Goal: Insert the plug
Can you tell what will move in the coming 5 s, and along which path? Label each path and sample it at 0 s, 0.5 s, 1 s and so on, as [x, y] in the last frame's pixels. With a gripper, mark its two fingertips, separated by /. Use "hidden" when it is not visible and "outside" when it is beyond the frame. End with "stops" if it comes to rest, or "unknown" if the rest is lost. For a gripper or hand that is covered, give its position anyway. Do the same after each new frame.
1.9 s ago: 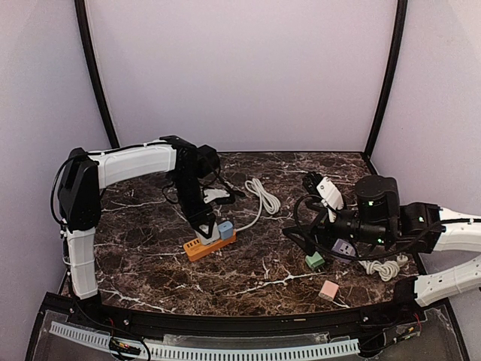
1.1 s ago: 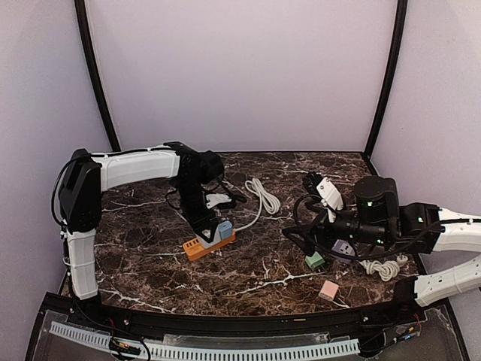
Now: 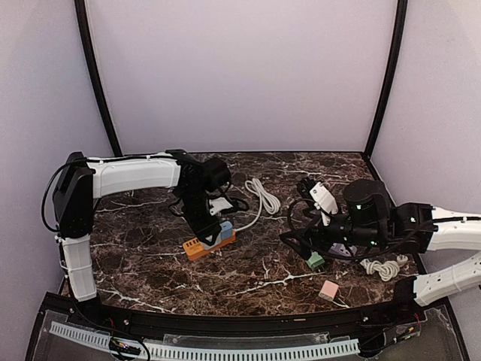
orange power strip: [210, 245] [196, 232] [183, 224] stops
white cube adapter: [210, 236] [195, 222] [181, 212] stops
blue plug: [225, 229] [211, 215] [194, 205] stops
robot's left gripper: [201, 230]/[211, 244] [187, 218]/[198, 229] [173, 211]/[186, 219] [173, 210]/[186, 218] [164, 205]/[184, 219] [148, 181]/[172, 194] [112, 167]/[142, 177] [110, 178]/[140, 185] [119, 185]/[147, 190] [124, 190]/[150, 193] [124, 190]/[150, 194]
robot's right gripper: [281, 236]/[303, 212] [279, 235]/[303, 212] [277, 233]/[302, 212] [275, 231]/[301, 210] [272, 232]/[298, 211] [270, 230]/[297, 208] [285, 210]/[309, 189] [298, 216]/[319, 200] [307, 235]/[324, 218] [313, 247]/[327, 233] [303, 241]/[311, 233]

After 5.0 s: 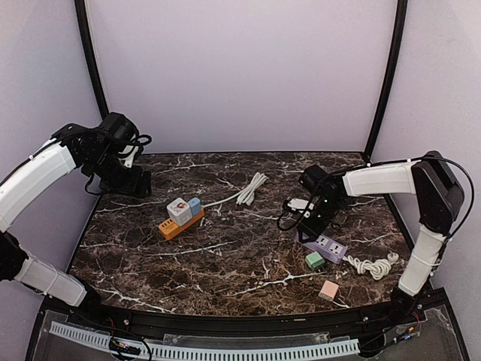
purple power strip: [322, 244] [297, 241] [246, 264] [243, 263] [243, 263] [243, 263] [243, 263] [243, 263] [243, 263] hidden [243, 263]
green plug: [315, 261] [312, 262] [287, 284] stops
robot's left gripper: [124, 190]/[150, 194] [124, 190]/[150, 194] [123, 192]/[149, 195] [123, 192]/[149, 197] [121, 188]/[147, 193] [120, 186]/[146, 192] [149, 189]/[172, 196] [215, 222]/[233, 242] [262, 257]/[274, 284] [274, 269]/[283, 292] [279, 281]/[289, 300]
robot's right gripper: [301, 241]/[309, 232] [276, 240]/[283, 230] [223, 266]/[228, 255] [218, 266]/[231, 244] [226, 223]/[251, 202] [276, 231]/[306, 225] [293, 264]/[318, 262] [295, 234]/[322, 234] [313, 209]/[340, 215] [324, 215]/[350, 223] [323, 221]/[350, 228]

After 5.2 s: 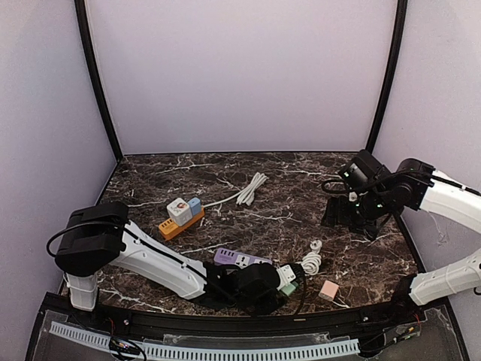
green plug: [287, 286] [286, 283] [285, 281] [276, 272] [254, 245] [238, 219] [241, 211] [252, 207] [255, 208] [255, 208] [271, 176]
robot's left gripper: [277, 280]/[287, 297] [282, 275]/[292, 290] [282, 277]/[289, 289] [275, 266]/[281, 280] [252, 234]/[258, 250] [237, 213]/[242, 231] [244, 204]/[249, 222] [253, 199]/[258, 217] [256, 199]/[261, 217] [252, 180]/[267, 219] [236, 170]/[256, 205]
robot's right gripper: [323, 222]/[350, 229] [323, 224]/[349, 230] [322, 225]/[349, 230] [321, 223]/[348, 227] [296, 207]/[322, 210] [263, 199]/[276, 204] [258, 193]/[262, 201] [257, 200]/[261, 206] [258, 207]/[260, 211] [258, 207]/[260, 209] [274, 175]/[277, 175]

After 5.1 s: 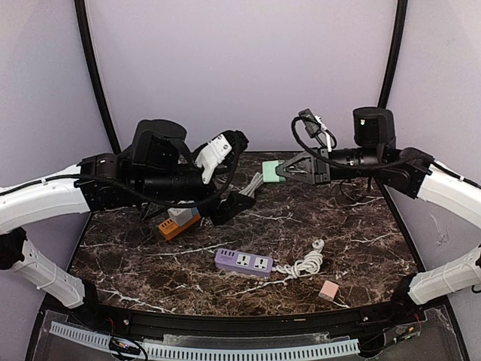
green plug: [274, 171] [280, 154] [275, 152] [269, 155] [265, 159] [263, 158] [261, 154] [259, 153] [259, 155] [256, 168] [240, 185]
robot's left gripper: [232, 168]/[254, 201] [215, 161]/[233, 168] [230, 160]/[239, 156] [247, 164]/[251, 158] [250, 156]/[251, 150] [253, 153]/[253, 148] [253, 152]/[253, 148] [253, 157]/[254, 153] [254, 158]/[255, 156] [251, 169]/[253, 167] [231, 188]/[234, 191]
robot's right gripper: [277, 171]/[279, 171] [286, 151]/[289, 151] [282, 146]/[283, 147] [275, 154]/[274, 155] [268, 162]/[267, 164] [268, 159]/[267, 160] [265, 153]/[264, 155] [264, 153]/[263, 155] [263, 154]/[263, 156] [277, 150]/[279, 154] [302, 152]/[310, 151]

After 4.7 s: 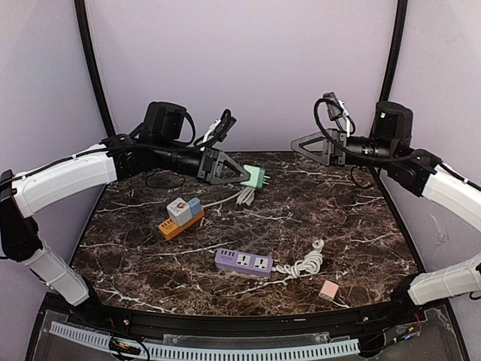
green plug: [253, 177] [231, 190] [215, 205] [214, 225] [231, 237] [238, 241] [241, 249] [241, 254] stops
robot's left gripper: [246, 178]/[248, 178] [223, 194]/[226, 198] [209, 205]/[210, 212] [210, 222]/[208, 229] [230, 234]/[228, 241] [238, 237]/[236, 244] [240, 246]/[238, 253] [240, 249]/[239, 256] stops
robot's right gripper: [292, 146]/[297, 147] [302, 162]/[312, 162] [302, 173]/[314, 173] [304, 176]/[315, 177] [308, 181]/[319, 182] [309, 186]/[320, 186] [309, 188]/[320, 188] [309, 191]/[321, 190] [309, 194]/[321, 193] [310, 195]/[321, 194] [309, 198]/[321, 198]

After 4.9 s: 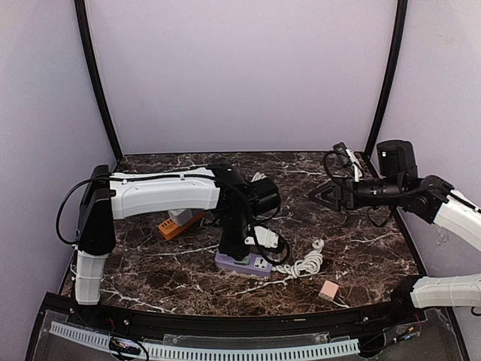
robot's left gripper: [240, 251]/[238, 258] [241, 254]/[240, 261] [241, 256]/[239, 263] [241, 256]/[239, 263] [241, 255]/[240, 262] [241, 255]/[240, 262] [244, 243]/[240, 272] [246, 235]/[243, 266] [248, 216]/[247, 249] [253, 187]/[262, 222] [251, 183]/[265, 217]
robot's right gripper: [310, 196]/[321, 196] [309, 202]/[321, 202] [308, 208]/[320, 208] [306, 209]/[319, 209] [300, 211]/[313, 210] [296, 208]/[308, 205] [296, 204]/[308, 201] [300, 201]/[313, 198] [308, 214]/[323, 216] [322, 250]/[343, 260] [322, 287]/[346, 296]

